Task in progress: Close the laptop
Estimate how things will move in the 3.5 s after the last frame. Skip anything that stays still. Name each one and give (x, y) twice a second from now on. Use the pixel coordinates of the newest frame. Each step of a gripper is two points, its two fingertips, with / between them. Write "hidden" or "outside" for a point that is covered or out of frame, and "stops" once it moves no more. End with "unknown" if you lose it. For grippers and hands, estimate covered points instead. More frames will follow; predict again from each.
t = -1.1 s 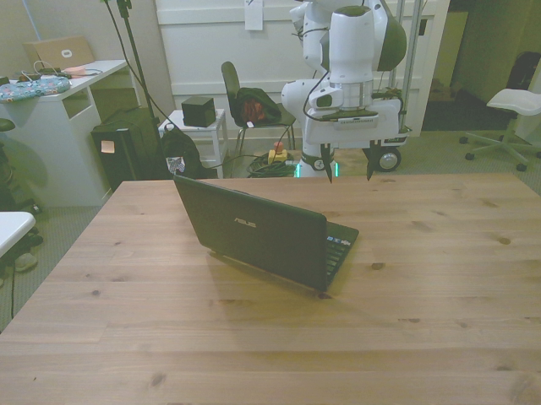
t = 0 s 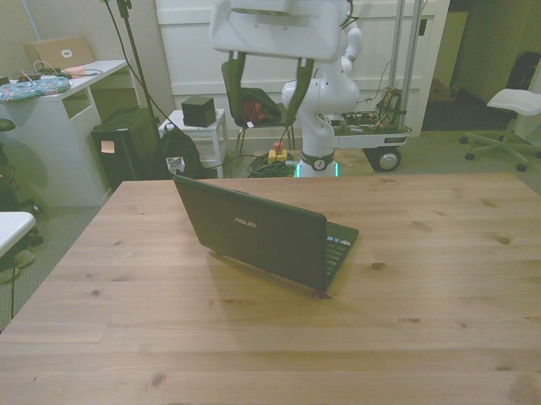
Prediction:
black ASUS laptop: (265, 234) (265, 234) (265, 234) (265, 234) (265, 234) (266, 233) (268, 230) (279, 222)
gripper: (238, 115)/(285, 122) (172, 157)/(212, 166) (196, 216)/(237, 225) (201, 223)/(241, 233) (208, 225)/(235, 231) (219, 226)/(227, 228) (258, 211)/(258, 211) (298, 194)/(298, 194)

